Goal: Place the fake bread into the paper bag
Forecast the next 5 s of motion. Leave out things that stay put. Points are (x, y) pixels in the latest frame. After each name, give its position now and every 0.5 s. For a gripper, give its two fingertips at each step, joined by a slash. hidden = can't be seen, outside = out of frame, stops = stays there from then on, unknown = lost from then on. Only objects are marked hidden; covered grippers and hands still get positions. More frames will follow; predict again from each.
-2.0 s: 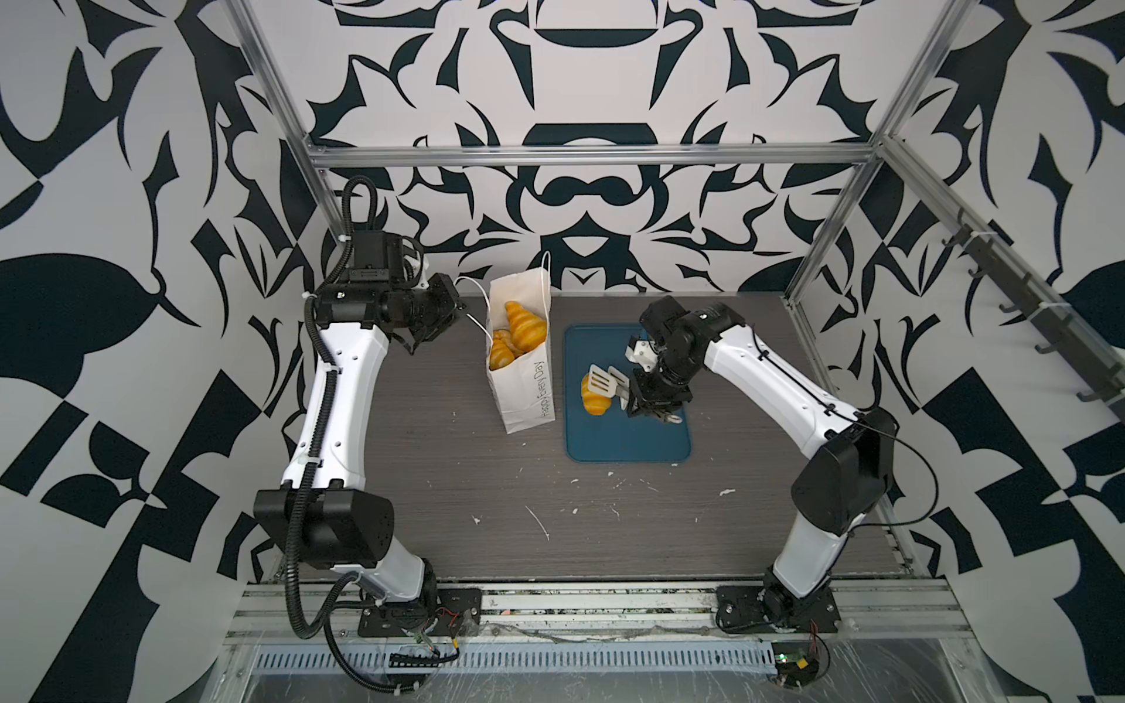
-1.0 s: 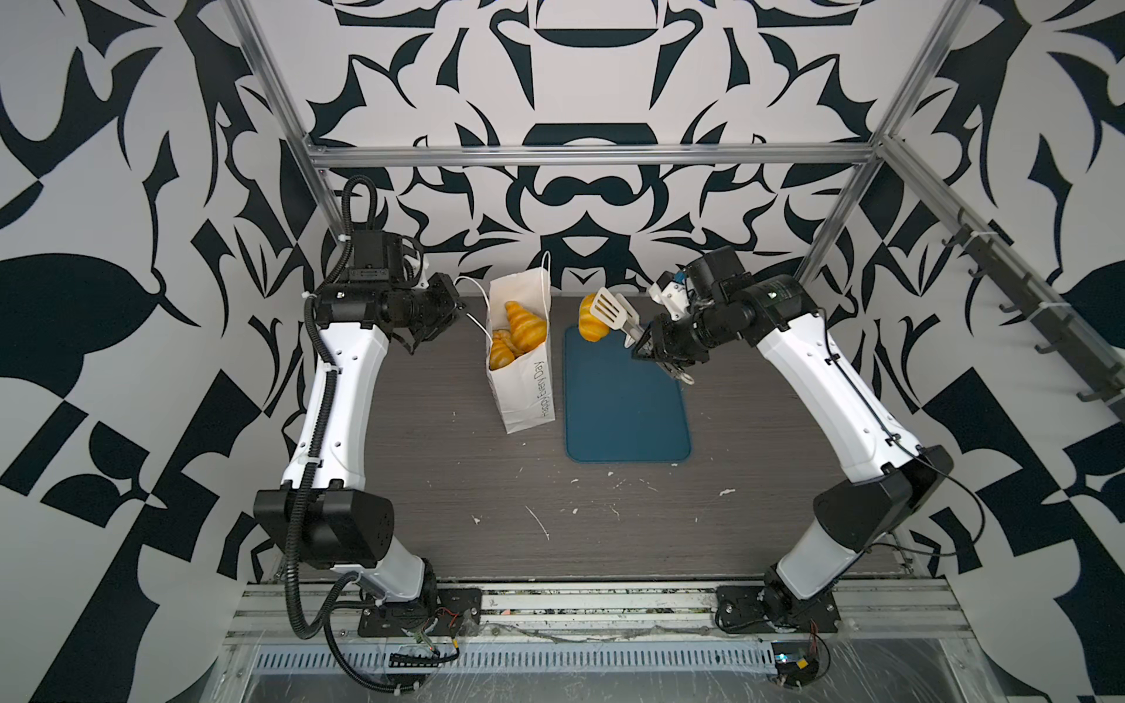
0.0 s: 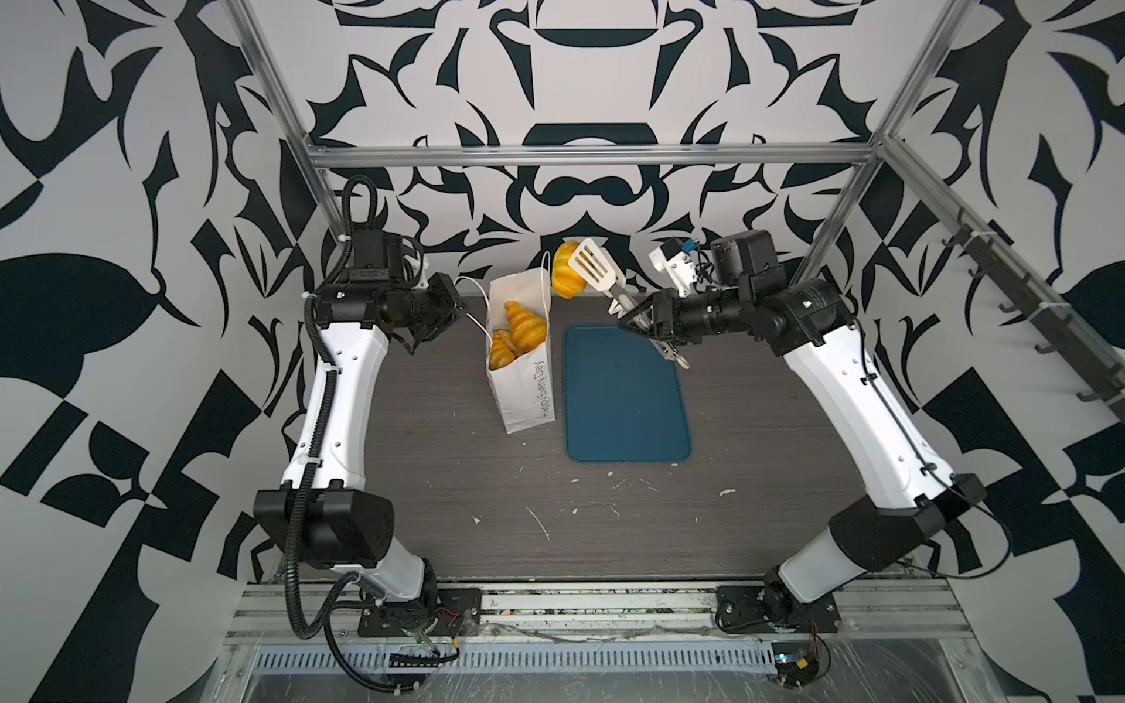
golden fake croissant: (568, 271) (537, 284) (518, 296) (521, 304) (522, 310) (522, 318) (524, 327) stops
metal tongs with white tips: (624, 301) (593, 308) (573, 313) (572, 317) (571, 319) (567, 322) (565, 323) (571, 311) (581, 290) (648, 272) (706, 278)
robot's left gripper: (469, 309)/(469, 308) (469, 309)/(469, 308) (469, 308)/(469, 308) (468, 307)/(469, 307) (468, 307)/(469, 307) (467, 307)/(467, 306) (467, 307)/(467, 307) (466, 307)/(467, 306) (455, 306)/(477, 285) (433, 304)/(466, 272) (411, 313)/(439, 276)
robot's right gripper: (619, 324)/(629, 327) (581, 331)/(592, 333) (570, 336)/(581, 337) (567, 342)/(580, 344) (566, 343)/(580, 345) (563, 348)/(578, 350) (562, 346)/(578, 349) (564, 334)/(578, 336) (577, 314)/(591, 315) (646, 274)/(659, 280) (693, 295)/(707, 302)

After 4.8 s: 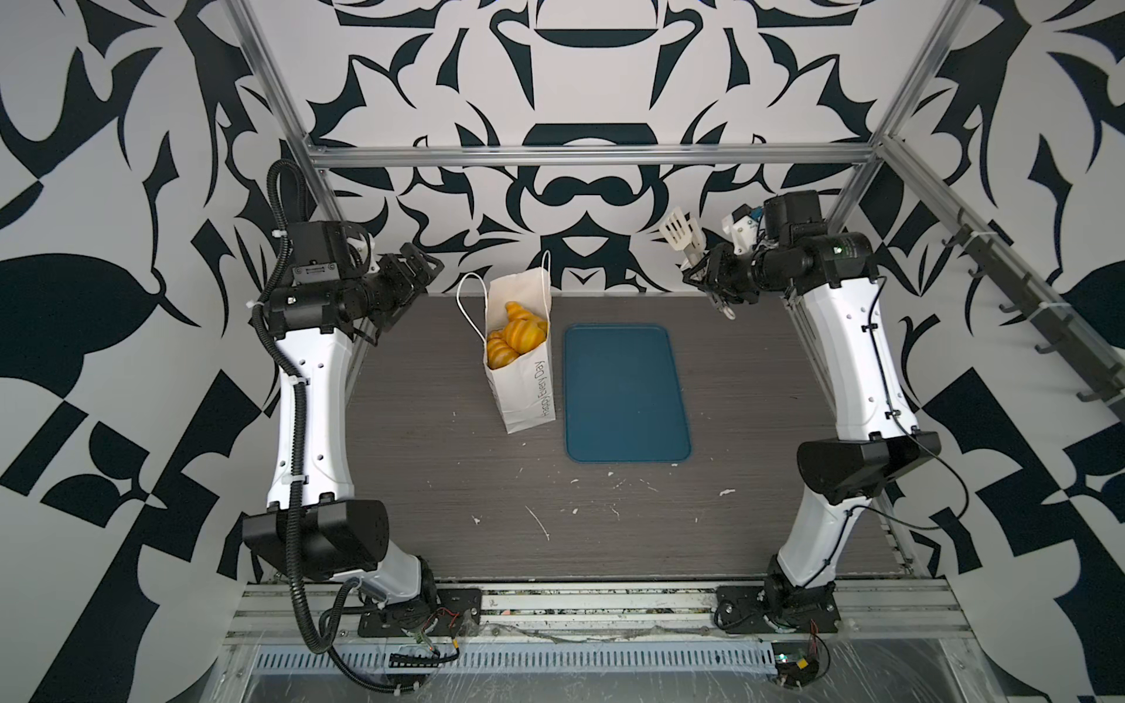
metal tongs with white tips: (696, 260) (726, 314) (726, 339) (722, 358) (717, 376) stops
robot's left gripper: (412, 300)/(442, 265) (411, 342)/(438, 305) (410, 355)/(444, 326) (412, 349)/(449, 327) (414, 349)/(451, 329) (418, 347)/(455, 329) (424, 346)/(462, 330) (423, 346)/(462, 331) (425, 354)/(463, 340) (429, 369)/(467, 359) (432, 372)/(469, 365)
robot's right gripper: (684, 279)/(697, 286) (716, 331)/(730, 339) (716, 353)/(730, 360) (711, 376)/(726, 381) (710, 397)/(725, 402) (708, 405)/(723, 409) (706, 404)/(724, 409) (698, 404)/(730, 413) (704, 378)/(740, 390) (713, 360)/(747, 371) (724, 356)/(763, 362)

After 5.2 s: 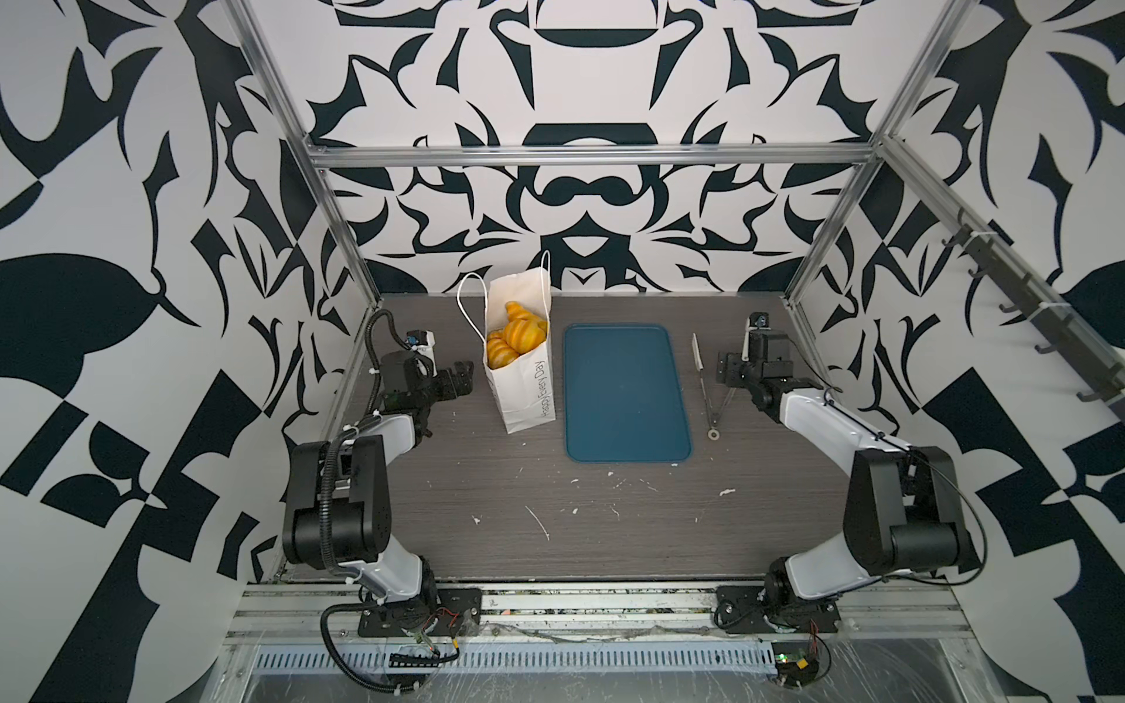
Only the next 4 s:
robot's left gripper: (435, 370)/(471, 364) (430, 372)/(469, 369) (430, 392)/(470, 390) stops
robot's right gripper: (726, 360)/(766, 364) (727, 382)/(767, 384) (720, 379)/(758, 380) (715, 373)/(752, 374) (708, 375)/(742, 376) (714, 367)/(749, 367) (717, 402)/(751, 402) stops

